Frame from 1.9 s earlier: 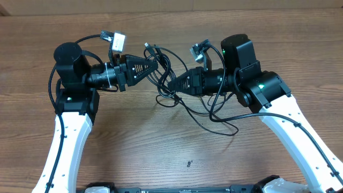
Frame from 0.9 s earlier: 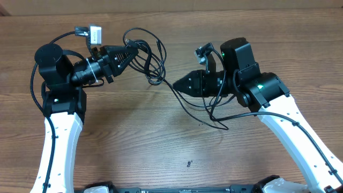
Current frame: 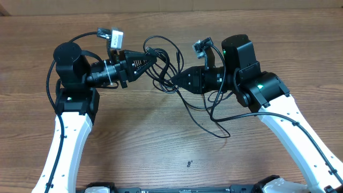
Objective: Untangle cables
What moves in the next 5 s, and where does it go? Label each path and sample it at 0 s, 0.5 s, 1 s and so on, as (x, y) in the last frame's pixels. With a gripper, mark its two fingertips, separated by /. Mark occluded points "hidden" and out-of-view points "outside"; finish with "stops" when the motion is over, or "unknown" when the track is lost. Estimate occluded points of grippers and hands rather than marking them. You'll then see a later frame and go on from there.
tangled black cables: (173, 79) (175, 80) (165, 74) (164, 75) (168, 81) (172, 84) (174, 82) stops
robot's left gripper: (156, 58)/(156, 58) (157, 57)/(158, 57) (145, 50)/(145, 50) (143, 50)/(143, 50) (148, 59)/(148, 59) (157, 61)/(157, 61) (163, 60)/(163, 60) (166, 61)/(166, 61) (161, 58)/(161, 58) stops
robot's right gripper: (174, 80)/(176, 80) (178, 87)/(178, 87) (187, 97)/(187, 97) (173, 84)/(186, 83) (173, 80)/(188, 69) (171, 84)/(182, 69) (173, 83)/(180, 73) (176, 78)/(176, 78) (177, 81)/(177, 81) (175, 83)/(178, 78) (176, 79)/(176, 78)

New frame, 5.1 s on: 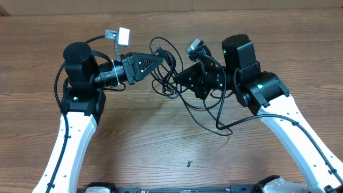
tangled black cables: (175, 82) (176, 83) (177, 82) (177, 81) (176, 80) (175, 81) (175, 82) (176, 85) (176, 86) (176, 87) (180, 88)
robot's right gripper: (176, 79)/(176, 78) (176, 79)/(176, 78) (182, 84)/(182, 84) (187, 82)/(187, 82) (194, 84)/(194, 84) (184, 76)/(206, 78) (181, 65)/(203, 59) (174, 76)/(188, 63) (177, 73)/(182, 68) (177, 73)/(181, 68) (181, 72)/(181, 72)

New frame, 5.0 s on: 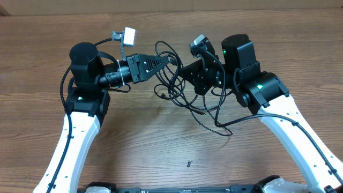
tangled black cables: (180, 88) (179, 89) (176, 89) (173, 89) (177, 89) (179, 91) (181, 94) (183, 96) (184, 99) (182, 96) (180, 93)
robot's left gripper: (168, 60)/(168, 60) (166, 59)/(166, 59) (163, 63)/(163, 63) (159, 61)/(159, 61) (165, 62)/(165, 62) (166, 62)/(166, 62) (169, 64)/(169, 64) (172, 65)/(172, 65) (169, 71)/(169, 71) (156, 74)/(156, 74) (165, 67)/(165, 67)
robot's right gripper: (181, 72)/(181, 72) (191, 70)/(207, 68) (187, 69)/(213, 66) (175, 79)/(193, 71) (174, 86)/(187, 76) (171, 83)/(179, 76) (174, 80)/(177, 77) (176, 77)/(176, 77) (181, 77)/(181, 77) (197, 66)/(197, 66) (195, 76)/(202, 73)

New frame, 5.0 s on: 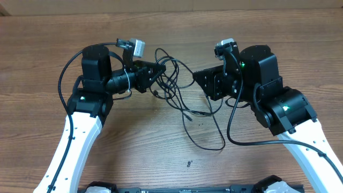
tangled black cables: (180, 93) (185, 95) (190, 97) (190, 97) (178, 100) (182, 96) (186, 92) (189, 88) (192, 93) (193, 95) (190, 91)
robot's left gripper: (165, 67)/(165, 67) (171, 64)/(171, 64) (181, 68)/(181, 68) (180, 71)/(180, 71) (160, 80)/(160, 80) (162, 74)/(162, 74) (180, 61)/(180, 61) (181, 61)/(181, 61) (191, 67)/(191, 67) (189, 66)/(190, 66) (183, 64)/(183, 64)
robot's right gripper: (195, 76)/(202, 73) (185, 82)/(192, 79) (185, 78)/(187, 77) (188, 77)/(188, 77) (200, 72)/(200, 72) (209, 71)/(217, 69) (193, 81)/(214, 74) (186, 80)/(206, 73) (190, 77)/(195, 74) (191, 77)/(195, 75) (194, 73)/(200, 71)

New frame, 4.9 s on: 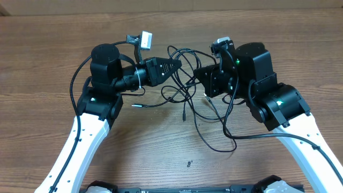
tangled black cables: (190, 91) (193, 93) (194, 95) (192, 96) (188, 92) (191, 81) (192, 80) (197, 80) (196, 82) (196, 83) (190, 87)
robot's left gripper: (181, 63)/(181, 63) (187, 67)/(187, 67) (186, 69)/(187, 69) (180, 76)/(180, 76) (166, 70)/(166, 70) (178, 55)/(178, 55) (179, 54)/(179, 54) (187, 56)/(187, 56) (188, 57)/(188, 57) (179, 60)/(179, 60) (169, 66)/(169, 66)
robot's right gripper: (197, 73)/(197, 73) (197, 72)/(197, 72) (200, 74)/(200, 74) (225, 74)/(225, 74) (238, 68)/(248, 67) (200, 76)/(218, 75) (187, 76)/(202, 76) (193, 71)/(202, 71) (201, 72)/(201, 72) (204, 72)/(204, 72) (209, 66)/(209, 66)

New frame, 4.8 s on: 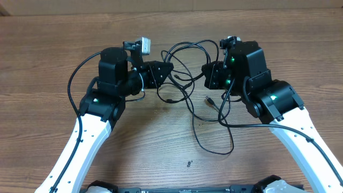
tangled black cables: (192, 85) (187, 90) (183, 94) (188, 97) (195, 100) (196, 101) (194, 99) (192, 97) (193, 98) (196, 101) (197, 101)
robot's left gripper: (171, 65)/(171, 65) (165, 71)/(166, 71) (160, 72)/(161, 72) (173, 78)/(173, 78) (183, 88)/(183, 88) (185, 89)/(185, 89) (183, 86)/(183, 86) (182, 85)/(182, 85) (181, 84)/(181, 84) (189, 90)/(189, 90) (190, 88)/(190, 88)
robot's right gripper: (205, 68)/(205, 68) (218, 63)/(218, 63) (222, 60)/(235, 61) (213, 69)/(237, 69) (204, 79)/(228, 74) (198, 87)/(220, 78) (197, 89)/(218, 79) (195, 90)/(217, 80) (190, 85)/(210, 74) (186, 80)/(205, 74) (185, 81)/(202, 78)

